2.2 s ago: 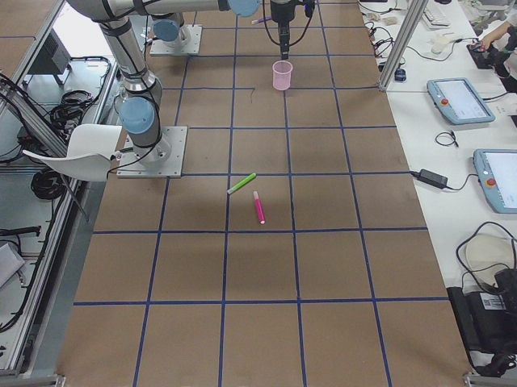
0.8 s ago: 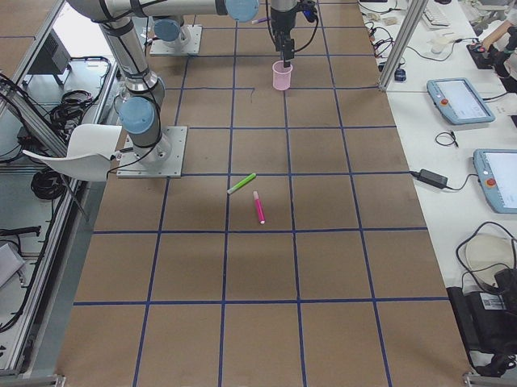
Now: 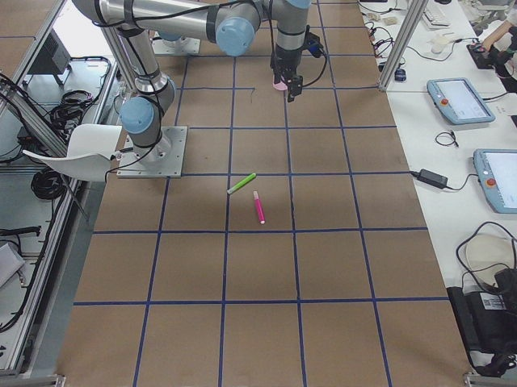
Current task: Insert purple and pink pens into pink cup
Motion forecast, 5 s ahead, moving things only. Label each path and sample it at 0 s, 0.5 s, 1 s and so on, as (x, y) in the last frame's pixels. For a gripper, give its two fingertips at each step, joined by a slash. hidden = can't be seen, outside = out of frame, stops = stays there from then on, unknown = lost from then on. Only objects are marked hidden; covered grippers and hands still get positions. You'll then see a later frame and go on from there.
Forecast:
left gripper: (291, 102)/(282, 90) (290, 135)/(273, 123) (289, 167)/(264, 157) (280, 191)/(255, 189) (272, 211)/(247, 215) (271, 207)/(247, 211) (267, 207)/(251, 210) (262, 207)/(255, 209) (267, 188)/(262, 188) (274, 162)/(268, 162) (279, 125)/(274, 125)
right gripper: outside outside outside outside (275, 11)/(269, 4) (275, 16)/(268, 8) (274, 18)/(269, 12) (272, 18)/(270, 15) (274, 14)/(272, 11) (275, 10)/(274, 6) outside

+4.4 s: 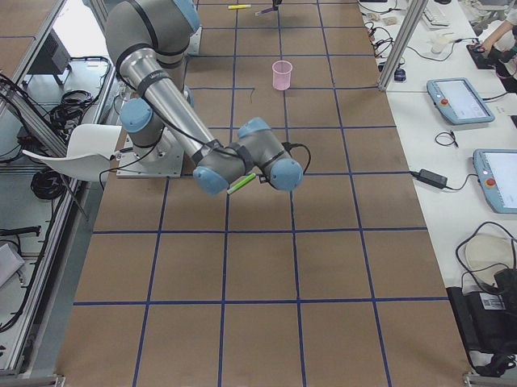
pink pen: hidden hidden hidden (286, 58) (282, 59) (281, 65) (281, 70) (281, 72) stops
purple pen: (266, 11) hidden hidden hidden hidden hidden hidden hidden hidden hidden (291, 48)
left gripper: (272, 170)/(267, 170) (278, 133)/(272, 133) (283, 96)/(278, 96) (289, 59)/(284, 59) (284, 59)/(279, 59) (285, 63)/(279, 64) (288, 64)/(279, 64) (293, 62)/(279, 60) (299, 60)/(279, 55) (295, 58)/(278, 53) (284, 58)/(277, 53)
right gripper: (275, 10)/(274, 6) outside outside outside outside outside outside outside outside outside (302, 40)/(300, 37)

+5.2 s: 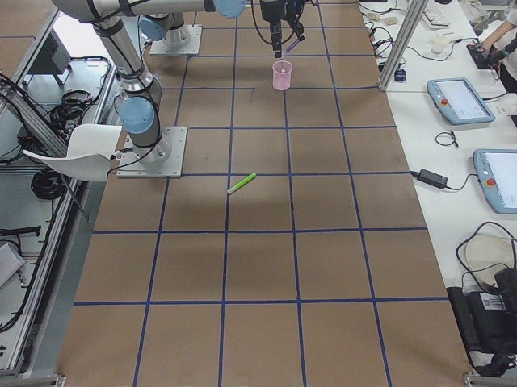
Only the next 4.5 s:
purple pen: (291, 48) (289, 53) (288, 59) (286, 64) (284, 68) stops
right gripper: (302, 40)/(300, 37) (300, 46)/(297, 43) (298, 52)/(294, 49) (297, 56)/(292, 51) (298, 59)/(291, 50) (304, 46)/(297, 38) outside outside outside outside

